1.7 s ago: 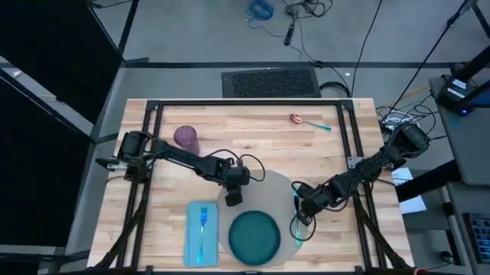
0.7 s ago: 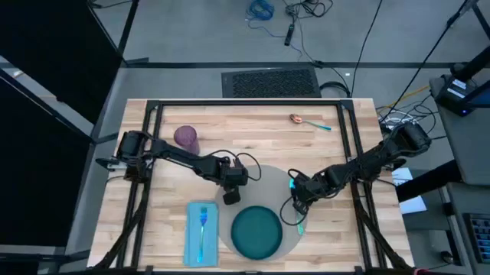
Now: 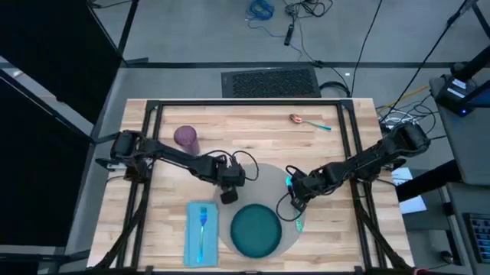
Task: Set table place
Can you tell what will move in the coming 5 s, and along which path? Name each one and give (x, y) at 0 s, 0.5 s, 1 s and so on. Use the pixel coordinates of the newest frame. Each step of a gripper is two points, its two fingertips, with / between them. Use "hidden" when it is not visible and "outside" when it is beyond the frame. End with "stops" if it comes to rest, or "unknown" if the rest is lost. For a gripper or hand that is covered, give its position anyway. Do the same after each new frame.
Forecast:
right gripper: (292, 203)/(296, 202) (292, 203)/(296, 202) (292, 204)/(296, 203) (292, 204)/(296, 203) (292, 204)/(296, 203) (292, 206)/(296, 205) (292, 206)/(296, 205) (292, 207)/(296, 205) (292, 208)/(297, 206) (293, 211)/(298, 209) (293, 213)/(299, 211)

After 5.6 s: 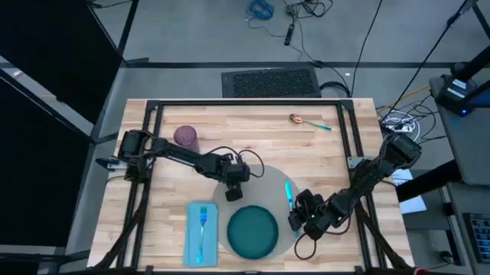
left gripper: (234, 185)/(234, 181) (234, 181)/(234, 178) (226, 172)/(226, 168) (224, 162)/(222, 158) (223, 156)/(222, 152) stops
right gripper: (292, 215)/(299, 212) (296, 211)/(304, 207) (310, 186)/(315, 179) (313, 152)/(316, 143) (311, 126)/(314, 116) (305, 125)/(310, 114) (303, 126)/(309, 114) (303, 126)/(308, 115) (304, 124)/(308, 116) (306, 124)/(308, 120) (307, 126)/(309, 123)

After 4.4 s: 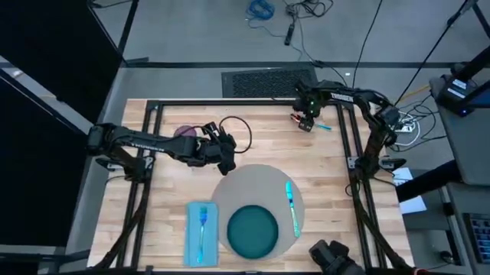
iridescent spoon: (309, 122) (310, 125) (313, 144) (318, 173) (320, 198) (314, 208) (311, 212) stops
left gripper: (226, 158)/(224, 154) (226, 158)/(224, 154) (226, 161)/(224, 157) (225, 165)/(224, 161) (225, 169)/(224, 165) (224, 175)/(223, 171) (223, 178)/(222, 174) stops
right gripper: (305, 123)/(308, 119) (307, 126)/(309, 122) (310, 143)/(313, 140) (315, 171)/(318, 169) (318, 195)/(322, 194) (312, 206)/(316, 205) (309, 210)/(313, 209) stops

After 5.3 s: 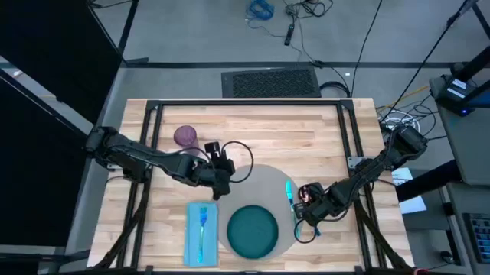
left gripper: (223, 180)/(222, 176) (223, 180)/(222, 176) (223, 180)/(222, 176) (216, 180)/(216, 176) (200, 182)/(201, 178) (177, 186)/(179, 182) (191, 179)/(192, 175) (182, 139)/(179, 133) (171, 107)/(165, 99) (172, 106)/(166, 96) (176, 119)/(175, 107)
right gripper: (306, 211)/(315, 208) (305, 209)/(314, 205) (304, 207)/(312, 202) (295, 195)/(301, 190) (274, 170)/(276, 166) (274, 173)/(275, 169) (284, 188)/(286, 183) (288, 192)/(290, 186) (290, 192)/(292, 187) stops

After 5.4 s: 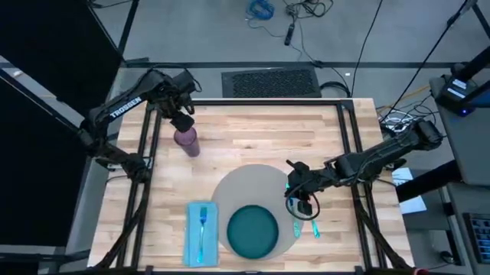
purple cup: (187, 141) (187, 141) (188, 140) (195, 137) (209, 137) (219, 148) (221, 151) (225, 152) (232, 154) (236, 155) (240, 154)
left gripper: (180, 128)/(183, 115) (182, 137)/(191, 122) (188, 137)/(195, 126) (195, 135)/(200, 126) (202, 135)/(206, 127) (206, 144)/(211, 136) (208, 148)/(213, 139) (214, 148)/(219, 140) (222, 149)/(227, 141) (226, 151)/(231, 143) (222, 148)/(226, 138)
right gripper: (294, 195)/(296, 189) (294, 195)/(296, 189) (294, 195)/(296, 189) (291, 193)/(293, 188) (278, 184)/(279, 179) (266, 163)/(266, 158) (262, 149)/(265, 137) (256, 154)/(258, 135) (245, 165)/(246, 143) (238, 168)/(240, 147) (240, 167)/(243, 146)

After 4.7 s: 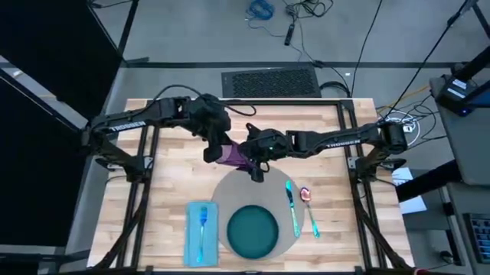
purple cup: (236, 155) (242, 153) (248, 151) (278, 150) (278, 155) (273, 153) (270, 158) (266, 169) (260, 172) stops
left gripper: (226, 151)/(231, 143) (220, 145)/(222, 135) (215, 139)/(213, 128) (212, 136)/(210, 124) (216, 136)/(214, 124) (219, 139)/(217, 127) (230, 148)/(228, 136) (239, 173)/(241, 159) (245, 180)/(249, 162) (248, 183)/(254, 164) (253, 178)/(258, 163)
right gripper: (236, 168)/(238, 147) (243, 166)/(246, 145) (251, 165)/(253, 143) (273, 167)/(276, 148) (271, 170)/(275, 153) (265, 169)/(269, 153) (264, 175)/(268, 158) (263, 187)/(268, 167) (256, 190)/(261, 168) stops

